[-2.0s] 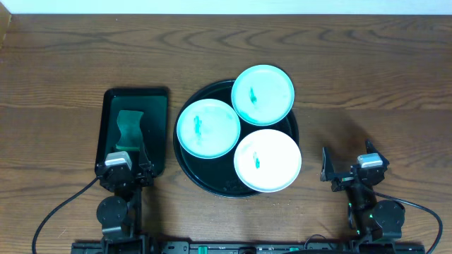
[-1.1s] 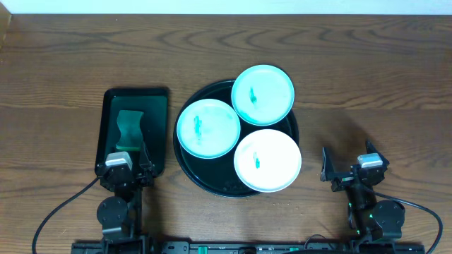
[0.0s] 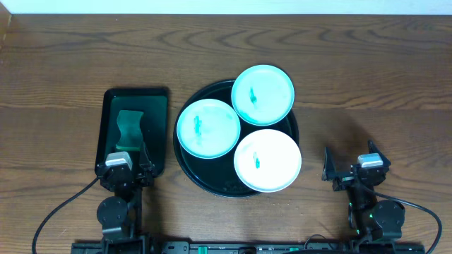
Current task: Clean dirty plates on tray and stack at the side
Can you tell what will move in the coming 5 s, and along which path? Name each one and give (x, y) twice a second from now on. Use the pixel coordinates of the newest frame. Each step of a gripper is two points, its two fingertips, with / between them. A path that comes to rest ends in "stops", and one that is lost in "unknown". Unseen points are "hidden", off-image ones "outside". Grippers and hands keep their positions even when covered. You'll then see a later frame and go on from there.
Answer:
robot's left gripper: (115, 147)/(143, 143) (115, 148)/(142, 143) (114, 133)/(142, 128) (112, 103)/(140, 96) (123, 113)/(149, 106) (113, 119)/(140, 112) (110, 122)/(137, 115) (108, 124)/(135, 118) (110, 127)/(136, 122) (114, 135)/(137, 131) (121, 131)/(139, 128)
robot's right gripper: (327, 146)/(367, 141) (324, 147)/(363, 139) (322, 106)/(362, 94) (305, 79)/(336, 71) (290, 76)/(314, 75) (237, 107)/(253, 105) (236, 125)/(245, 125) (237, 125)/(237, 125) stops

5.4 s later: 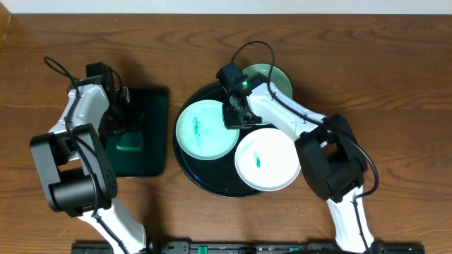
white plate: (268, 159) (268, 159) (268, 159) (268, 159) (268, 159) (267, 159) (266, 159) (265, 160) (261, 162) (257, 163) (257, 163)
green sponge: (129, 131) (130, 123) (143, 115) (176, 119) (199, 126) (206, 128) (207, 128) (208, 128) (209, 129) (207, 129) (204, 127)
robot's left gripper: (126, 133)/(139, 131) (132, 134)/(133, 134) (140, 109)/(142, 109) (187, 121)/(189, 121) (204, 131)/(205, 130) (201, 131)/(202, 131) (215, 132)/(217, 132) (202, 128)/(203, 128) (212, 141)/(213, 141) (203, 127)/(204, 126) (205, 129)/(207, 129)

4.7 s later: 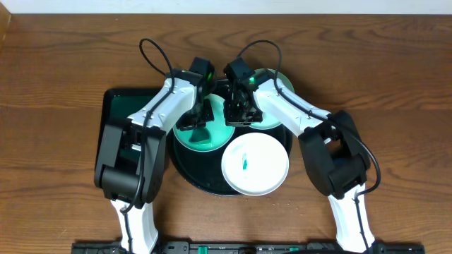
mint green plate: (204, 123) (205, 124) (205, 124) (205, 125) (205, 125) (205, 125) (205, 125) (206, 127) (210, 119) (214, 102) (215, 105)
green sponge: (201, 127) (209, 128) (212, 127) (208, 124) (204, 121) (190, 114) (171, 105) (133, 108) (125, 109) stops
robot's left gripper: (196, 127)/(197, 126) (218, 127)/(220, 127) (191, 131)/(193, 130) (210, 135)/(211, 134) (203, 118)/(204, 117) (189, 126)/(190, 125) (180, 103)/(181, 103) (119, 103)/(121, 102) stops
robot's right gripper: (234, 124)/(234, 124) (235, 124)/(235, 124) (235, 124)/(235, 124) (235, 124)/(235, 124) (235, 124)/(235, 124) (235, 124)/(235, 124) (235, 124)/(235, 124) (235, 121)/(235, 121) (235, 107)/(235, 107) (232, 92)/(232, 92) (233, 98)/(233, 98)

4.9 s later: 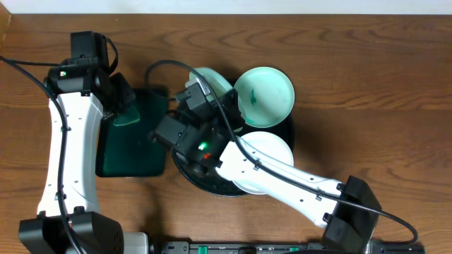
mint green plate: (216, 100) (209, 123) (319, 67) (344, 107) (341, 110) (339, 112) (336, 115) stops
white plate: (260, 163) (260, 163) (260, 163) (260, 163) (260, 163) (260, 163) (260, 163) (244, 158) (216, 146) (209, 143) (208, 143)
green sponge: (125, 109) (125, 109) (125, 109) (125, 109) (125, 109) (125, 109) (125, 109) (125, 109) (125, 109) (137, 112) (179, 128)
robot's left gripper: (119, 102)/(120, 101) (119, 102)/(120, 101) (119, 102)/(121, 101) (119, 102)/(121, 101) (119, 102)/(121, 101) (119, 103)/(121, 102) (119, 103)/(121, 102) (119, 103)/(121, 102) (119, 104)/(121, 103) (131, 105)/(133, 104) (179, 124)/(180, 124)
robot's right gripper: (234, 93)/(234, 93) (238, 105)/(238, 105) (357, 73)/(357, 73) (375, 117)/(375, 117) (360, 132)/(364, 134) (306, 130)/(310, 132) (288, 158)/(293, 158) (274, 158)/(274, 158) (242, 138)/(242, 138) (237, 138)/(237, 138) (237, 138)/(237, 138)

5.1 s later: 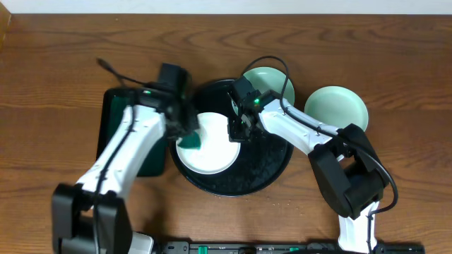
green sponge: (189, 132) (197, 140) (200, 143) (211, 142) (206, 139) (200, 137) (203, 136) (202, 140) (213, 145) (196, 133) (196, 121)
robot's left gripper: (189, 128)/(190, 128) (198, 145)/(199, 145) (212, 138)/(213, 138) (202, 144)/(204, 144) (203, 134)/(204, 134) (205, 146)/(206, 146) (216, 137)/(218, 137) (197, 142)/(198, 141) (218, 142)/(219, 142) (186, 135)/(187, 135) (192, 118)/(194, 117)

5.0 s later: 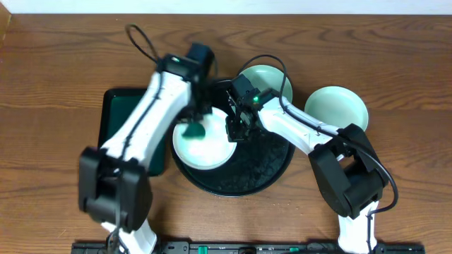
white plate: (205, 138) (219, 133) (227, 115) (223, 113) (241, 106) (298, 93) (340, 106) (335, 113) stops
mint green plate: (261, 95) (261, 95) (261, 95) (261, 95) (261, 95) (261, 95) (261, 95) (261, 95) (260, 96) (255, 100) (239, 114)
green sponge: (196, 121) (136, 106) (124, 103) (124, 103) (124, 103) (125, 103) (125, 103) (126, 103) stops
robot's left gripper: (192, 118)/(194, 117) (121, 97)/(122, 96) (118, 97)/(119, 96) (117, 97)/(119, 96) (118, 97)/(119, 97) (118, 97)/(119, 96) (119, 97)/(120, 96) (119, 97)/(121, 96) (122, 97)/(124, 96) stops
robot's right gripper: (235, 138)/(235, 138) (247, 124)/(247, 124) (246, 105)/(246, 105) (236, 107)/(236, 107) (246, 112)/(246, 112) (364, 85)/(364, 85) (370, 118)/(370, 119) (333, 77)/(349, 80) (277, 74)/(293, 67) (280, 84)/(283, 83) (258, 106)/(258, 106)

